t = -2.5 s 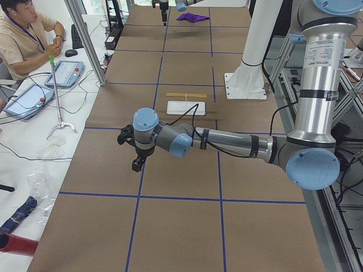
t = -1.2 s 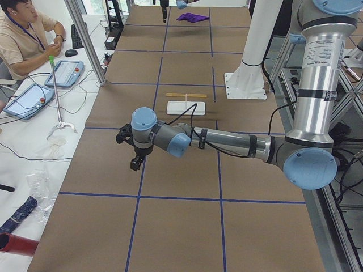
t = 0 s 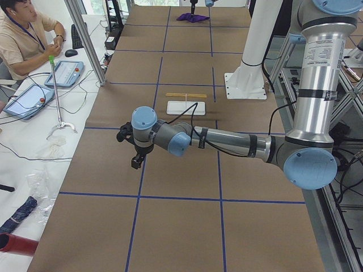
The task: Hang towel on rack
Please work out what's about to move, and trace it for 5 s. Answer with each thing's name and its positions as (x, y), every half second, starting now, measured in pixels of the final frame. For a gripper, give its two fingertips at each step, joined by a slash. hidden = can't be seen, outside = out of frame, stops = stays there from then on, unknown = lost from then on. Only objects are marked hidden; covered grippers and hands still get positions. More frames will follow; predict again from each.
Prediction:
purple towel: (192, 18) (192, 18) (192, 18) (187, 21) (179, 26) (175, 36) (176, 53) (177, 64) (177, 64) (177, 67) (178, 71)
left gripper: (134, 168)/(137, 166) (135, 169)/(138, 166) (135, 169)/(138, 167) (136, 152)/(138, 150) (138, 113)/(140, 112) (143, 82)/(145, 81) (153, 69)/(156, 68) (161, 60)/(164, 59) (165, 58)/(168, 57) (169, 58)/(172, 57) (173, 60)/(175, 59)
right gripper: (192, 16)/(193, 16) (190, 16)/(191, 16) (188, 15)/(190, 15) (185, 12)/(187, 12) (178, 14)/(180, 14) (173, 20)/(175, 20) (173, 35)/(175, 36) (173, 45)/(175, 46) (172, 45)/(174, 45) (172, 44)/(175, 45) (174, 43)/(179, 44)

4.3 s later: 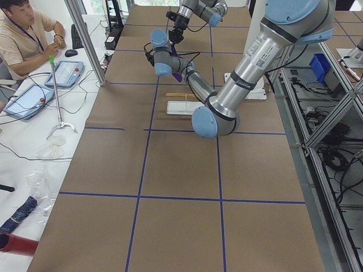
purple towel: (176, 65) (178, 69) (179, 74) hidden hidden hidden hidden (186, 101) stops
left gripper: (167, 57)/(170, 56) (171, 59)/(174, 58) (175, 61)/(177, 61) (178, 70)/(180, 70) (180, 85)/(182, 85) (180, 98)/(183, 98) (178, 108)/(183, 108) (176, 120)/(182, 120) (174, 147)/(178, 146) (162, 169)/(165, 168) (146, 190)/(148, 187)
right gripper: (171, 44)/(173, 45) (173, 43)/(177, 45) (174, 42)/(181, 44) (173, 41)/(181, 44) (170, 41)/(177, 42) (167, 41)/(174, 42) (167, 43)/(173, 43) (166, 43)/(172, 43) (168, 40)/(171, 40) (169, 29)/(171, 30) (171, 17)/(173, 17)

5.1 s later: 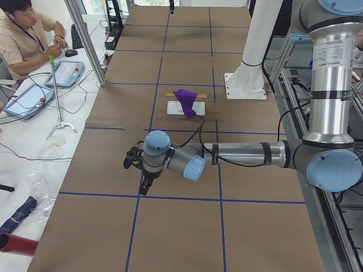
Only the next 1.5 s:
left gripper: (142, 195)/(144, 192) (147, 192)/(149, 189) stops

